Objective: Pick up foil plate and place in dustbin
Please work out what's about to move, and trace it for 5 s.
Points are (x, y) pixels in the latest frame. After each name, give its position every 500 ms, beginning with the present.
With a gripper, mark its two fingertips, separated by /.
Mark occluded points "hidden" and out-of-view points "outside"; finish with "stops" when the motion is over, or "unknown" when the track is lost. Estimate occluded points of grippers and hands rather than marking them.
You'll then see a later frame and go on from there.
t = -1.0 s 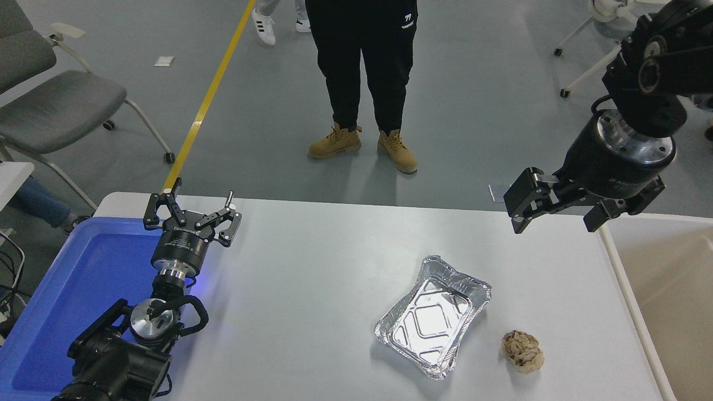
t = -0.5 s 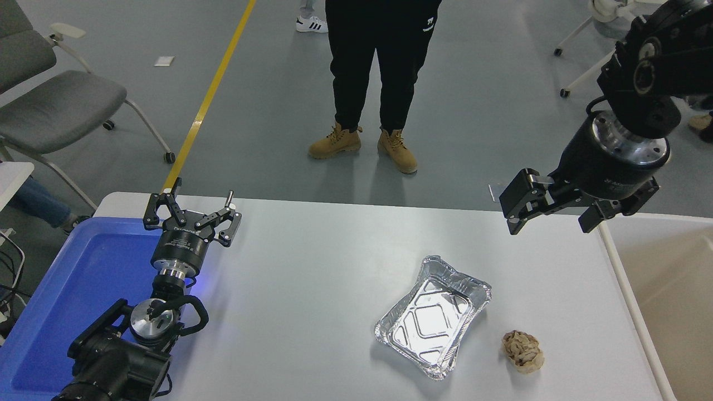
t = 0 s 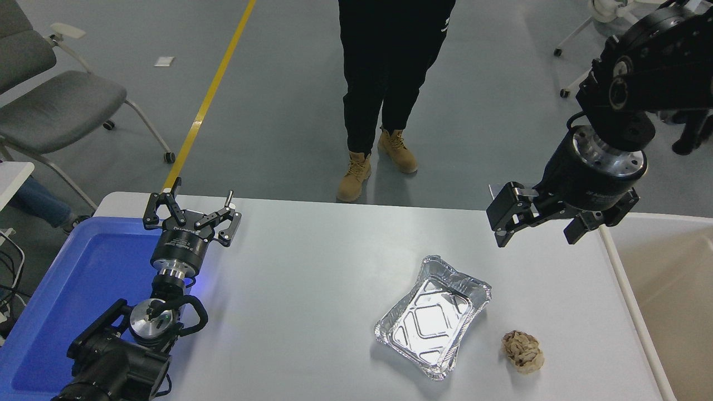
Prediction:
aluminium foil tray: (433, 315) (433, 315) (433, 315) (433, 315) (433, 315) (433, 315) (433, 315) (434, 315) (434, 317) (435, 307) (462, 244)
robot's right gripper: (506, 238)/(570, 236) (479, 268)/(537, 269) (450, 301)/(501, 308) (437, 307)/(484, 323) (440, 312)/(485, 330) (446, 312)/(489, 331) (454, 316)/(490, 333) (463, 324)/(481, 332) (470, 330)/(470, 330) (465, 316)/(465, 316) (489, 248)/(489, 248)

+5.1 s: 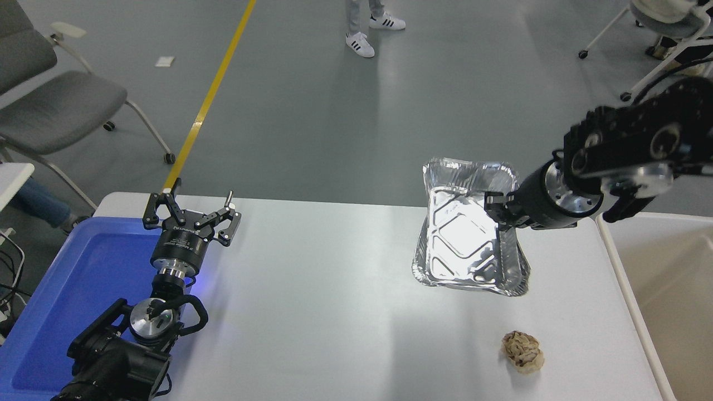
aluminium foil tray: (469, 228) (555, 182) (691, 100) (712, 123) (712, 187) (711, 275) (705, 287) hidden hidden hidden hidden
robot's right gripper: (501, 232)/(501, 232) (597, 177)/(597, 177) outside outside outside outside outside outside outside (662, 146)/(683, 187) (576, 146)/(616, 172)

